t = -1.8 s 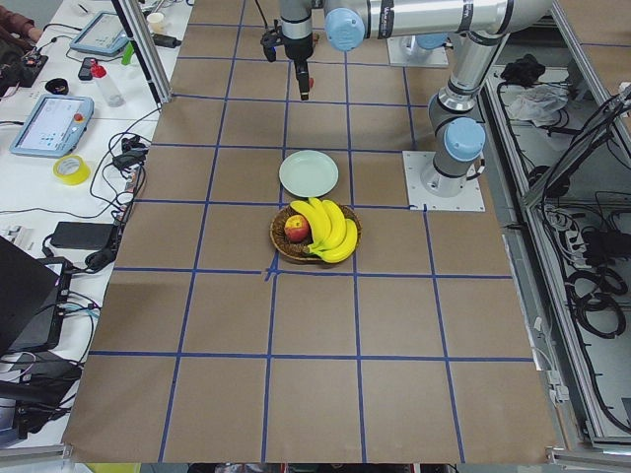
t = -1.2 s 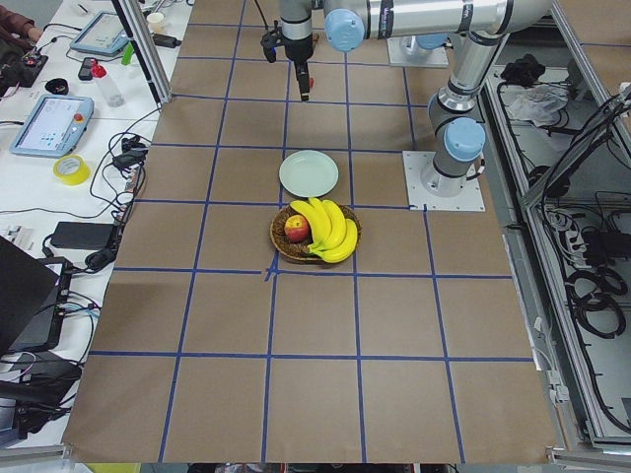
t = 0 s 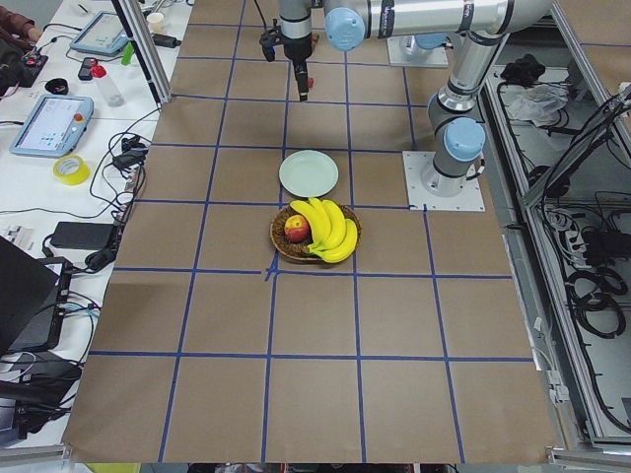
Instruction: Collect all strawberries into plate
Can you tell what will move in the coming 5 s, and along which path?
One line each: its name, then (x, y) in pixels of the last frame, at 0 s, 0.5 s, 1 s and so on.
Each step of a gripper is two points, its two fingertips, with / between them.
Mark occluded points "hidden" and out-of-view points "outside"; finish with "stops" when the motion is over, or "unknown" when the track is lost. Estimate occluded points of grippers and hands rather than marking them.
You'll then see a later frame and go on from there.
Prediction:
robot's right gripper: (299, 4)/outside (303, 28)/(306, 16) (308, 49)/(310, 37) (309, 53)/(311, 43) (310, 52)/(310, 47) (307, 50)/(308, 45) (302, 52)/(303, 48) (295, 71)/(297, 67) (296, 102)/(298, 98) (305, 117)/(309, 110) (304, 104)/(308, 91)

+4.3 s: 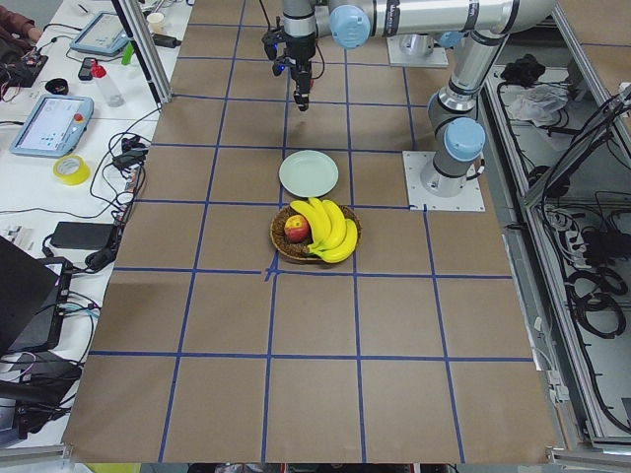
red strawberry: (310, 83) (310, 83) (310, 83) (310, 83) (310, 84) (310, 93) (310, 103) (309, 107) stops
robot's right gripper: (303, 112)/(305, 108) (306, 115)/(310, 104) (303, 85)/(307, 71) (304, 82)/(308, 69) (310, 89)/(312, 82) (308, 91)/(310, 87) (313, 105)/(315, 101) (307, 99)/(311, 90) (291, 56)/(297, 46) (298, 39)/(303, 26) (313, 40)/(316, 29)

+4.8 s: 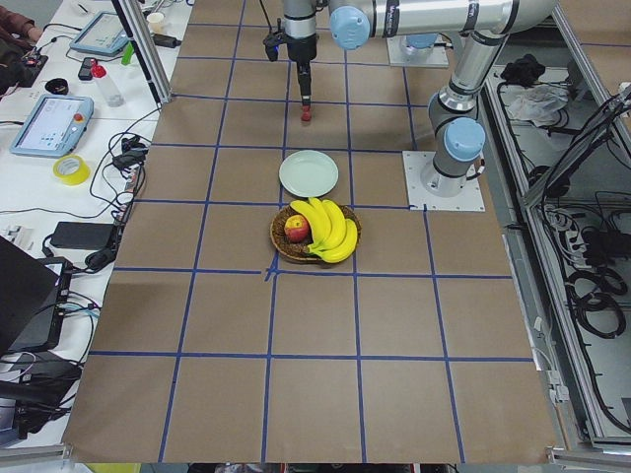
red strawberry: (315, 38) hidden hidden hidden hidden hidden (323, 101) (327, 115) (329, 130) stops
robot's right gripper: (309, 39)/(313, 27) (314, 42)/(317, 32) (313, 43)/(316, 36) (313, 42)/(315, 38) (306, 56)/(307, 52) (313, 85)/(315, 81) (323, 107)/(325, 104) (323, 114)/(326, 110) (319, 101)/(324, 93) (307, 57)/(313, 45) (295, 4)/outside

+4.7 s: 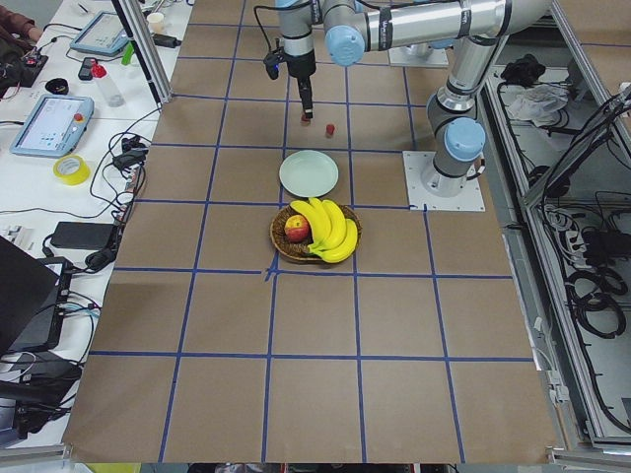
red strawberry: (329, 130) (329, 130) (329, 130) (329, 130) (329, 130) (329, 130) (327, 129) (316, 126) (304, 122) (298, 132) (298, 159)
robot's left gripper: (309, 119)/(306, 103) (305, 115)/(303, 98) (309, 115)/(308, 97) (321, 128)/(322, 110) (326, 135)/(327, 117) (328, 137)/(328, 119) (328, 137)/(329, 121) (327, 133)/(327, 125) (312, 125)/(313, 117) (290, 139)/(292, 132) (296, 172)/(296, 165)
robot's right gripper: (302, 33)/(307, 20) outside outside stops

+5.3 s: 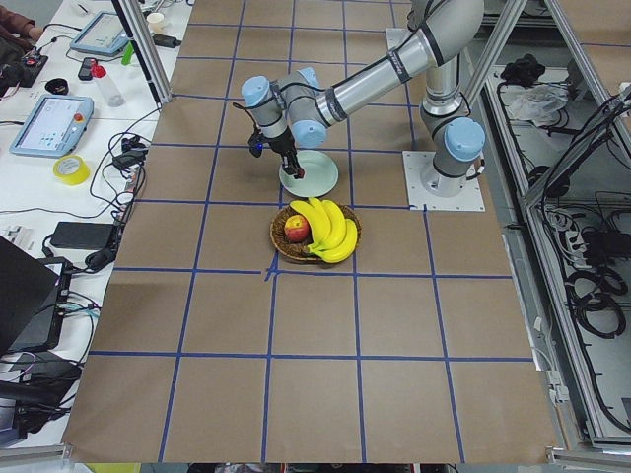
red strawberry: hidden hidden hidden hidden (307, 116) (307, 116) (307, 116) (307, 116) (307, 116) (307, 116) (294, 128)
robot's left gripper: (299, 179)/(299, 171) (300, 185)/(299, 175) (286, 176)/(285, 158) (281, 152)/(280, 134) (285, 123)/(287, 106) (298, 122)/(298, 103) (303, 125)/(303, 108) (305, 125)/(305, 112) (307, 126)/(307, 113) (307, 123)/(307, 116) (293, 121)/(293, 115)

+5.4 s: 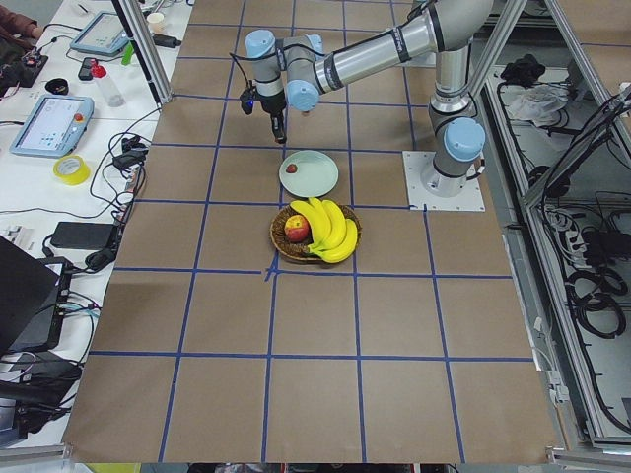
red strawberry: (282, 139) (299, 169) stops
red strawberry: (306, 107) hidden hidden hidden hidden (306, 107) (306, 107) (306, 107) (306, 107) (297, 117) (287, 126)
robot's left gripper: (283, 145)/(283, 139) (303, 176)/(302, 169) (301, 180)/(299, 165) (281, 148)/(281, 130) (284, 112)/(283, 93) (294, 109)/(292, 91) (303, 115)/(299, 99) (306, 115)/(302, 101) (306, 111)/(304, 105) (298, 108)/(297, 101) (282, 125)/(282, 119)

